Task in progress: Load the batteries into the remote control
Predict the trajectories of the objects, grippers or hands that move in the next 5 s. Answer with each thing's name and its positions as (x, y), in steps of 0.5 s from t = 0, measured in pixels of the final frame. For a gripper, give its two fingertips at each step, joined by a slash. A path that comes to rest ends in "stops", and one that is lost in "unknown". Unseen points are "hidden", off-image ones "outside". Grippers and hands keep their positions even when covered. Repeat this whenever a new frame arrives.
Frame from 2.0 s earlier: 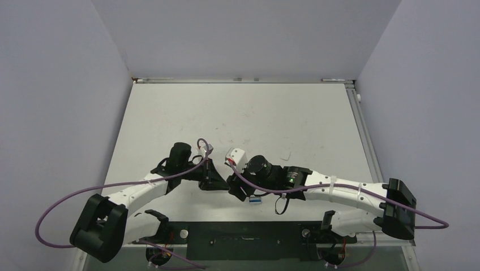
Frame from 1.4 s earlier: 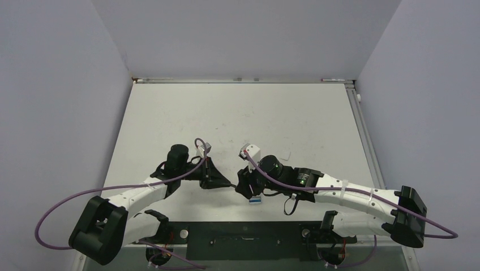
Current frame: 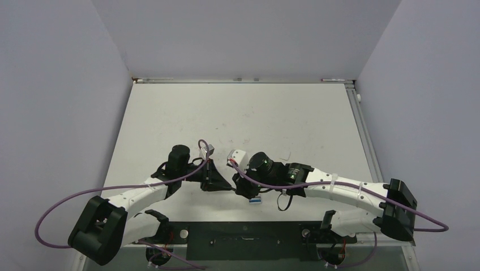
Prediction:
small battery: (233, 189) (233, 190) hidden hidden hidden hidden hidden hidden hidden hidden (255, 198)
robot's left gripper: (231, 187)/(231, 186) (231, 188)/(231, 187) (229, 190)/(233, 183) (224, 191)/(231, 184) (222, 194)/(230, 187) (221, 195)/(229, 189) (221, 195)/(229, 189) (221, 195)/(229, 189) (220, 195)/(229, 189) (220, 196)/(229, 189) (226, 198)/(236, 192)
robot's right gripper: (236, 192)/(239, 187) (236, 193)/(237, 190) (244, 189)/(245, 186) (260, 191)/(261, 188) (262, 193)/(261, 190) (261, 196)/(261, 193) (260, 197)/(260, 195) (260, 199)/(260, 196) (259, 200)/(259, 196) (259, 198)/(258, 192) (260, 179)/(264, 172)

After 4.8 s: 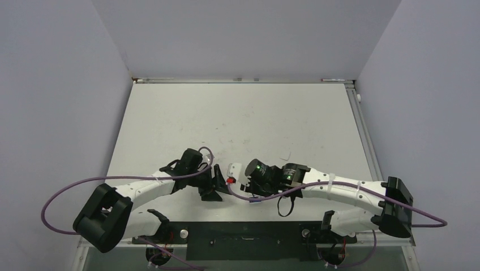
robot's left gripper: (223, 198)/(232, 192) (234, 196)/(243, 192) (243, 197)/(249, 195) (247, 197)/(249, 196) stops
robot's right gripper: (256, 187)/(258, 180) (265, 176)/(272, 172) (263, 187)/(269, 186) (258, 194)/(262, 193) (258, 196)/(260, 196) (258, 196)/(260, 196) (257, 197)/(259, 196) (255, 198)/(257, 198) (254, 198)/(256, 198) (255, 198)/(257, 198) (260, 190)/(262, 191)

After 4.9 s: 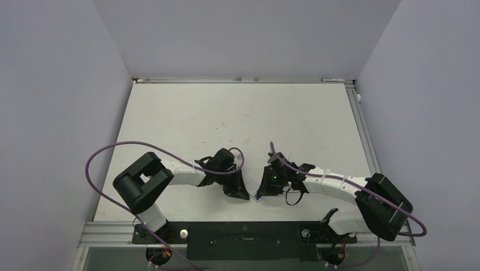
robot's left gripper: (248, 198)/(250, 197) (247, 199)/(248, 198) (245, 194)/(246, 194) (245, 184)/(247, 184) (241, 194)/(247, 192) (248, 195)/(252, 194) stops
robot's right gripper: (258, 193)/(260, 193) (266, 187)/(268, 187) (268, 183)/(271, 183) (265, 187)/(269, 187) (261, 189)/(265, 188) (261, 190)/(266, 190) (260, 191)/(264, 191) (259, 191)/(262, 191) stops

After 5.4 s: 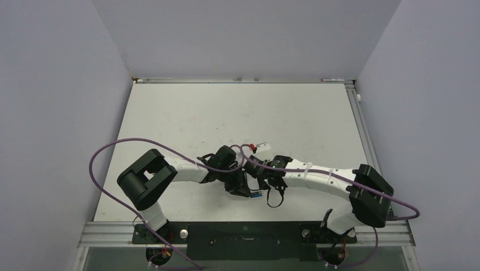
robot's left gripper: (249, 195)/(251, 194) (246, 193)/(251, 191) (242, 190)/(248, 189) (232, 187)/(239, 186) (230, 188)/(237, 186) stops
robot's right gripper: (265, 183)/(269, 182) (278, 160)/(292, 159) (276, 156)/(294, 151) (274, 148)/(290, 144) (273, 150)/(289, 147) (272, 161)/(287, 157) (274, 163)/(288, 159) (275, 163)/(288, 159) (275, 163)/(287, 159) stops

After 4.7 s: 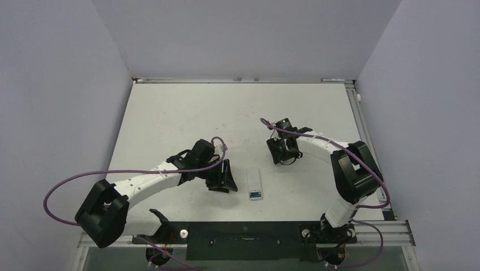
robot's left gripper: (229, 190)/(237, 189) (230, 190)/(238, 188) (246, 162)/(253, 161) (261, 159)/(267, 158) (258, 168)/(262, 168) (249, 174)/(253, 174) (226, 164)/(233, 163) (204, 159)/(213, 157) (197, 162)/(206, 161) stops
robot's right gripper: (275, 162)/(285, 159) (274, 163)/(284, 160) (275, 168)/(285, 165) (279, 169)/(290, 167) (277, 174)/(288, 172) (271, 180)/(281, 175) (267, 175)/(275, 167) (264, 185)/(269, 175) (259, 190)/(265, 180) (261, 191)/(267, 181) (265, 190)/(270, 180)

